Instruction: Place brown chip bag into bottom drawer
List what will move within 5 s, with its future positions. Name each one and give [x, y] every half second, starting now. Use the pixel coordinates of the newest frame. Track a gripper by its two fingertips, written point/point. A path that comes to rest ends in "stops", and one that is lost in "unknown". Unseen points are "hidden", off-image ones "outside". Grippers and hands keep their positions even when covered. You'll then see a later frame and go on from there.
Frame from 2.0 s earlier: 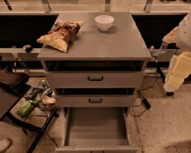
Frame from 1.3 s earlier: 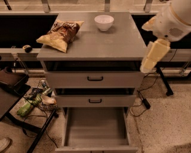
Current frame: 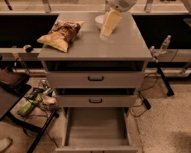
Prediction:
brown chip bag: [62, 34] [62, 34] [62, 34] [61, 34] [61, 34] [60, 34] [60, 33] [60, 32] [62, 30] [69, 26] [83, 20]
robot gripper: [103, 38]/[106, 1] [94, 39]/[90, 4] [84, 40]/[74, 7] [77, 42]/[66, 13] [70, 44]/[58, 19] [65, 44]/[53, 26] [63, 41]/[56, 31] [62, 40]/[57, 32] [64, 38]/[59, 30] [71, 33]/[66, 25] [84, 26]/[79, 17]

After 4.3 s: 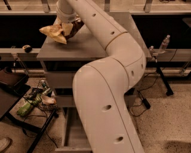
brown chip bag: [64, 28] [78, 22] [81, 19] [78, 23] [84, 50] [92, 72] [90, 82] [88, 98] [88, 118] [89, 122] [90, 123]
robot gripper: [66, 35]/[61, 27] [79, 28]/[75, 20] [80, 26]/[77, 15] [75, 32]/[74, 17] [81, 58]/[82, 43] [89, 78]/[91, 64] [87, 88]/[89, 75] [84, 104]/[87, 93] [85, 123]/[88, 114] [85, 126]/[89, 118] [86, 127]/[90, 119]

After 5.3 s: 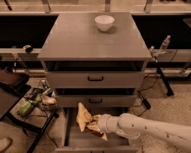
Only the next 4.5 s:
brown chip bag: [90, 123] [94, 123] [98, 122] [97, 123] [97, 123] [96, 128] [95, 131] stops
robot gripper: [87, 126]/[90, 119] [91, 125]/[94, 119] [95, 124]/[97, 118] [93, 124]/[96, 119] [93, 125]/[96, 119] [92, 126]/[96, 116] [91, 131]/[99, 111] [93, 135]/[102, 111] [101, 139]/[108, 112] [106, 142]/[112, 113]

